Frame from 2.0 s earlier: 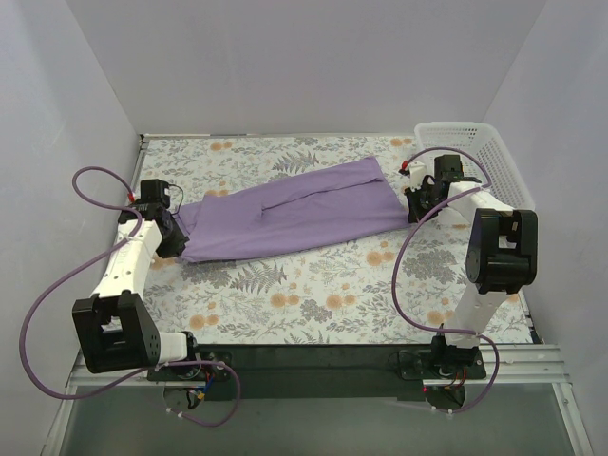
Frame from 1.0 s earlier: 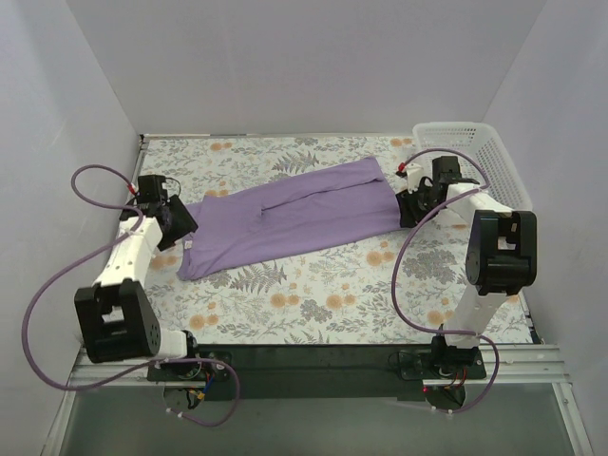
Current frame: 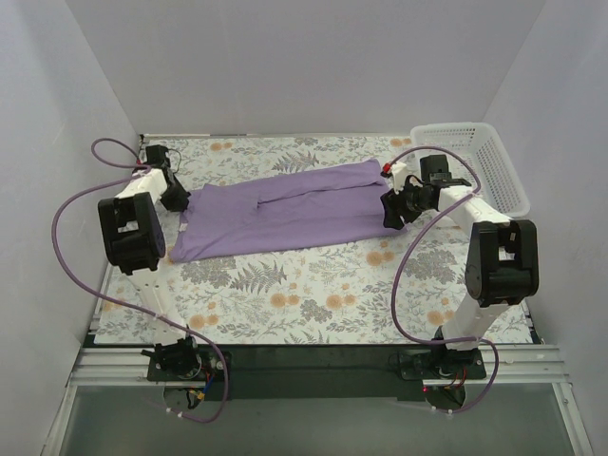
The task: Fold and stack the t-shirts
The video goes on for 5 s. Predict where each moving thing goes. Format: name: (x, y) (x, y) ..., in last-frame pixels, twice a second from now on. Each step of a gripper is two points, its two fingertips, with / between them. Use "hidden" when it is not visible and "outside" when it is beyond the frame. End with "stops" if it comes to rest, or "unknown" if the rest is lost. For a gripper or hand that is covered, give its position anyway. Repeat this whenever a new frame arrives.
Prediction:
purple t-shirt: (284, 213) (273, 200) (273, 199) (279, 216) (283, 249) (283, 249) (285, 250) (303, 258) (303, 258) (301, 254) (298, 250)
robot's left gripper: (183, 210)/(185, 209) (173, 181)/(186, 171) (152, 205)/(178, 183) (182, 243)/(203, 219) (193, 264)/(209, 236) (198, 265)/(213, 240) (204, 267)/(217, 242) (210, 271)/(221, 247) (208, 237)/(213, 225) (200, 206)/(205, 198) (186, 192)/(199, 176)
robot's right gripper: (384, 225)/(396, 214) (343, 258)/(344, 237) (295, 242)/(295, 225) (300, 245)/(300, 245) (297, 311)/(289, 288) (333, 216)/(343, 204) (358, 239)/(363, 233) (395, 270)/(401, 263) (385, 253)/(393, 241) (350, 227)/(356, 217) (299, 194)/(311, 192)

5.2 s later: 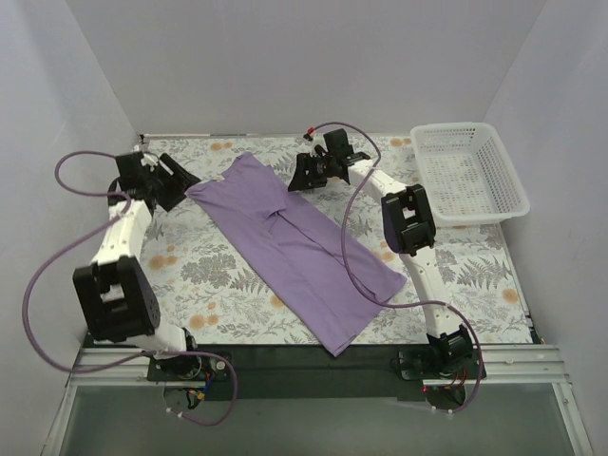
robot's left gripper: (186, 196)/(199, 180) (209, 244)/(221, 229) (230, 240)/(242, 227) (235, 244)/(247, 231) (254, 267)/(267, 253) (287, 295)/(305, 300) (316, 336)/(332, 358) (326, 329)/(341, 351) (324, 322)/(336, 338) (324, 329)/(337, 348) (325, 327)/(337, 343)
robot's right gripper: (289, 189)/(300, 188) (295, 189)/(295, 189) (305, 178)/(316, 177) (299, 167)/(308, 171) (314, 177)/(323, 178) (365, 243)/(366, 209) (390, 298)/(379, 268) (394, 300)/(385, 271) (396, 301)/(388, 272) stops

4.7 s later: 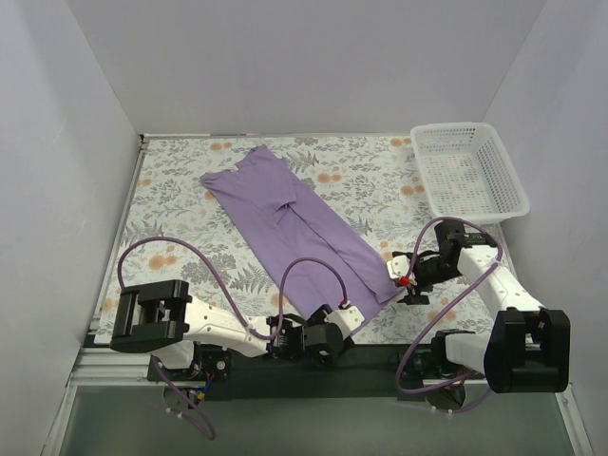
purple t-shirt: (302, 245) (302, 245) (302, 245) (301, 244) (298, 240) (289, 224) (283, 218) stops
robot's left gripper: (324, 329)/(337, 348) (326, 328)/(336, 340) (333, 332)/(335, 334) (326, 336)/(328, 338) (325, 337)/(327, 339) (301, 284)/(303, 285) (262, 239)/(264, 239) (255, 238)/(257, 238) (252, 232)/(255, 232) (225, 196)/(244, 190) (254, 290)/(267, 280)
robot's right gripper: (397, 302)/(389, 274) (397, 303)/(389, 276) (398, 302)/(390, 276) (398, 299)/(391, 284) (390, 299)/(390, 299) (348, 241)/(348, 241) (306, 200)/(306, 200) (305, 191)/(305, 191) (304, 191)/(304, 191) (305, 183)/(319, 166) (344, 232)/(354, 221)

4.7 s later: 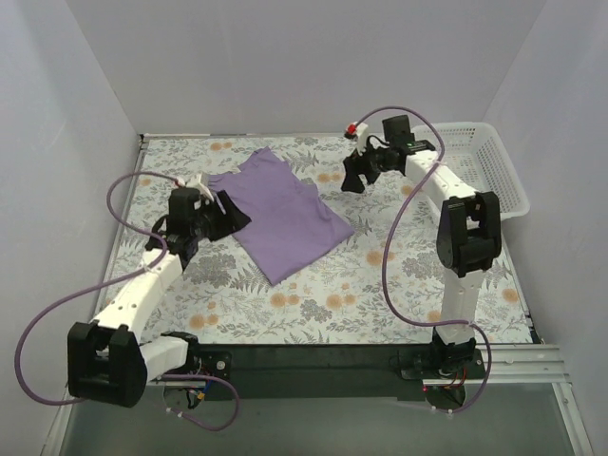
purple t-shirt: (280, 217) (280, 217) (282, 218) (295, 229) (307, 239) stops
robot's left gripper: (235, 226)/(251, 219) (260, 291)/(273, 279) (260, 288)/(272, 276) (250, 255)/(263, 248) (246, 261)/(260, 255) (246, 265)/(260, 259) (246, 267)/(260, 261) (247, 269)/(261, 263) (265, 250)/(279, 255) (296, 303)/(301, 322) (287, 295)/(292, 307)
robot's right gripper: (340, 190)/(351, 176) (342, 234)/(351, 226) (349, 239)/(349, 239) (373, 278)/(377, 270) (343, 192)/(352, 190) (337, 188)/(341, 188) (336, 189)/(336, 189) (305, 199)/(306, 198) (343, 204)/(347, 185) (375, 306)/(359, 279) (364, 286)/(358, 274)

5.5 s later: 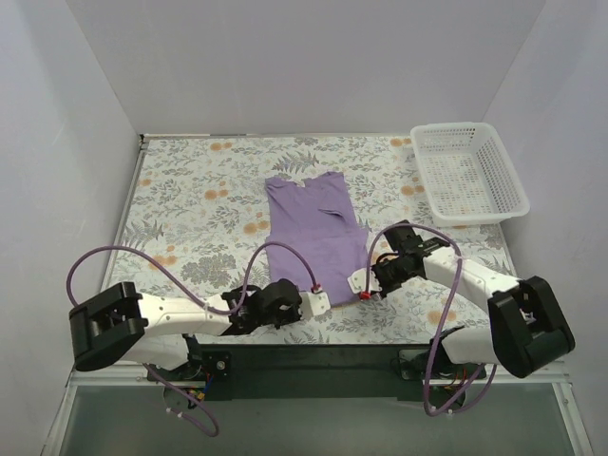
purple t-shirt: (316, 241) (316, 258) (312, 233) (306, 223) (303, 219) (301, 216) (301, 216) (303, 213) (301, 209) (300, 206) (292, 204)
robot's left gripper: (296, 307)/(297, 310) (301, 315)/(301, 318) (269, 219)/(271, 221) (262, 205)/(264, 206) (231, 172)/(259, 174) (246, 261)/(264, 248) (252, 224)/(261, 217) (253, 210)/(255, 209) (256, 189)/(259, 187) (237, 199)/(259, 187) (261, 229)/(272, 222)
robot's right gripper: (368, 287)/(368, 287) (376, 289)/(376, 289) (329, 188)/(329, 188) (321, 179)/(321, 179) (332, 183)/(349, 170) (339, 220)/(345, 207) (358, 233)/(364, 220) (357, 236)/(363, 222) (357, 238)/(363, 224) (359, 239)/(364, 226) (364, 237)/(370, 224)

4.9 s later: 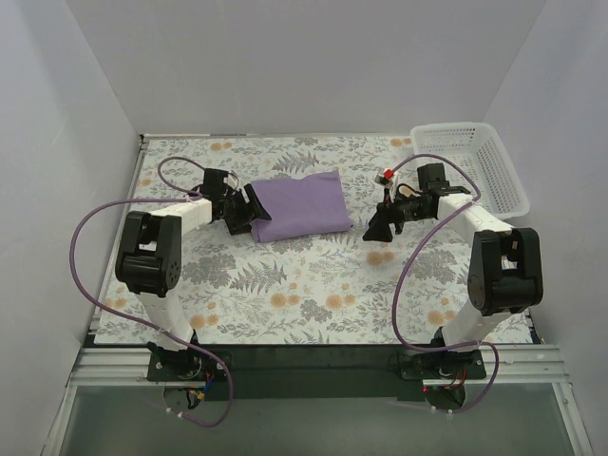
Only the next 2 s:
purple t-shirt: (300, 206) (270, 199) (209, 187) (187, 185) (182, 184)
robot's left gripper: (254, 230)/(271, 219) (256, 219)/(258, 218) (162, 213)/(165, 210) (141, 221)/(155, 206) (218, 216)/(243, 214)
robot's right gripper: (362, 237)/(368, 224) (367, 236)/(373, 224) (368, 238)/(373, 226) (369, 240)/(374, 228) (401, 225)/(425, 202)

